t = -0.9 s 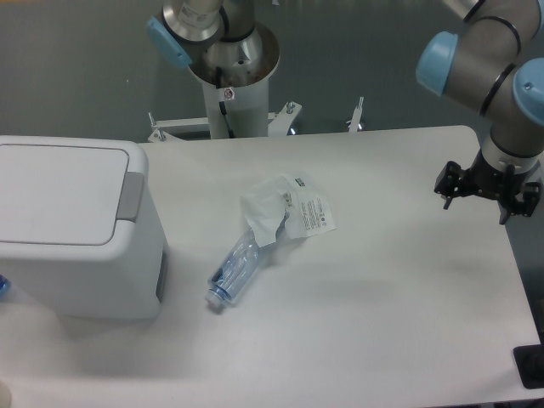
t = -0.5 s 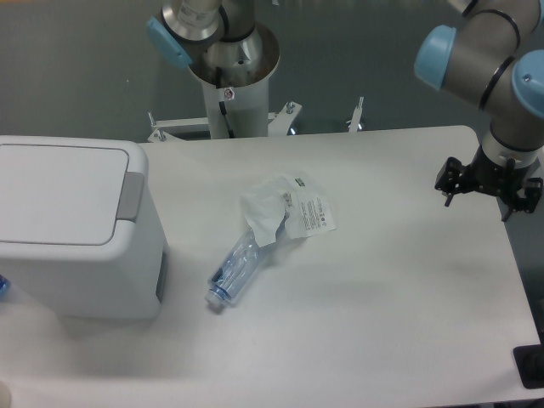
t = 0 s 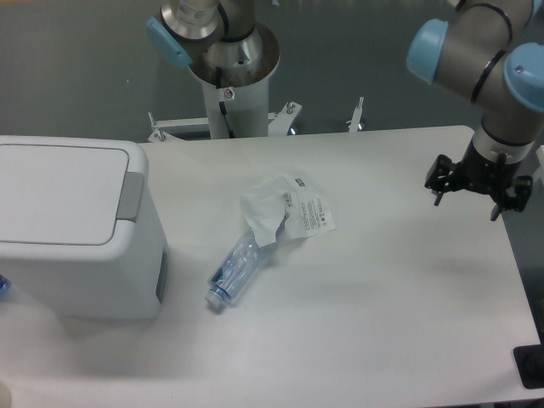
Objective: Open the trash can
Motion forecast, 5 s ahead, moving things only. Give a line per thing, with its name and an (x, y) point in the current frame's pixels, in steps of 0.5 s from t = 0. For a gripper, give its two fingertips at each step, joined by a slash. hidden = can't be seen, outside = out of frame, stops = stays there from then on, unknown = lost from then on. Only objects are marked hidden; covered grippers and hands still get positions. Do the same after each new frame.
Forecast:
white trash can lid: (58, 194) (58, 194) (58, 194) (58, 194) (58, 194) (58, 194) (58, 194) (58, 194) (58, 194) (14, 146) hidden
gripper: (494, 216)/(440, 202) (478, 215)/(425, 208) (424, 239)/(373, 228) (338, 248)/(284, 239) (290, 227)/(232, 212) (239, 203)/(180, 186) (215, 214)/(154, 197) (197, 219)/(138, 202) (192, 219)/(133, 201) stops

